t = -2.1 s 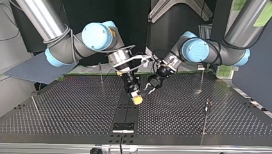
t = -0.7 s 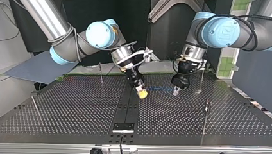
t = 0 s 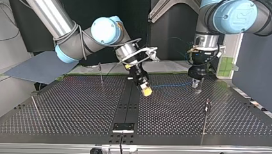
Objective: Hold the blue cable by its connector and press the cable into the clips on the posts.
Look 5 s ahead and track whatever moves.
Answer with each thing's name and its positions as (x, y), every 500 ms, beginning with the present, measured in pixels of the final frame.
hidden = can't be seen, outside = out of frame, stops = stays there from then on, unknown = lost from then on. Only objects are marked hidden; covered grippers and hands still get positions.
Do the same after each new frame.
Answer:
blue cable with connector: (184, 77) (189, 78) (194, 79) (195, 82) (195, 84) (194, 86) (194, 87) (193, 87) (192, 89) (190, 91) (190, 93)
robot's left gripper: (196, 86) (210, 88) (226, 92) (224, 98) (224, 99) (227, 104) (228, 106) (227, 111) (226, 115) (222, 115) (226, 119)
robot's right gripper: (148, 90) (152, 89) (156, 89) (161, 91) (158, 95) (153, 97) (153, 98) (151, 98) (146, 101) (141, 104) (138, 106)

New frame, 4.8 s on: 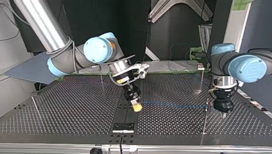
robot's left gripper: (224, 117) (228, 121) (224, 120) (225, 112) (215, 95) (213, 82) (214, 84) (209, 89) (207, 89) (209, 89) (210, 92)
robot's right gripper: (139, 105) (136, 108) (138, 106) (139, 106) (140, 105) (140, 104) (135, 104) (132, 103) stops

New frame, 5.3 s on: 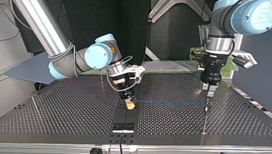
robot's left gripper: (208, 92) (208, 91) (210, 89) (203, 89) (188, 90) (189, 100) (186, 103) (183, 109) (187, 109) (191, 111) (194, 107)

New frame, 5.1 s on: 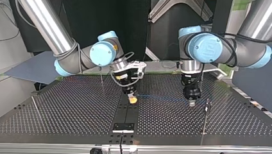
blue cable with connector: (186, 88) (185, 85) (183, 83) (182, 80) (180, 78) (178, 76) (176, 74) (175, 72) (172, 72) (169, 72) (167, 72)
robot's left gripper: (193, 105) (175, 96) (164, 83) (156, 70) (152, 64) (151, 62) (145, 59) (135, 55) (132, 53) (130, 53) (126, 54)
robot's right gripper: (134, 97) (132, 87) (127, 81) (123, 76) (121, 69) (117, 57) (114, 49) (108, 38) (102, 35) (95, 46) (87, 54)

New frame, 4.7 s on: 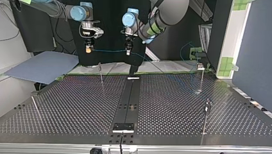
blue cable with connector: (168, 72) (166, 71) (164, 68) (162, 69) (161, 69) (159, 71) (158, 71) (158, 72) stops
robot's left gripper: (128, 54) (126, 52) (120, 57) (118, 59) (116, 59) (113, 60) (112, 61) (111, 62) (109, 63) (111, 65) (112, 68)
robot's right gripper: (90, 50) (87, 54) (86, 53) (82, 55) (81, 57) (77, 58) (76, 60) (78, 58) (75, 60) (77, 62) (76, 63)

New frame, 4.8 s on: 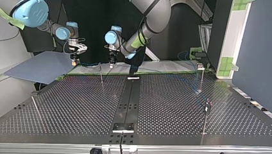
blue cable with connector: (158, 74) (158, 74) (158, 75) (158, 75) (157, 75) (157, 76) (157, 76) (156, 77) (154, 79) (153, 80) (152, 80)
robot's left gripper: (111, 67) (112, 69) (111, 71) (114, 73) (113, 74) (117, 70) (117, 71) (116, 77) (119, 77) (117, 81) (118, 81)
robot's right gripper: (76, 63) (76, 64) (78, 63) (78, 65) (78, 65) (77, 66) (76, 67) (74, 69) (70, 70) (68, 71) (65, 71)

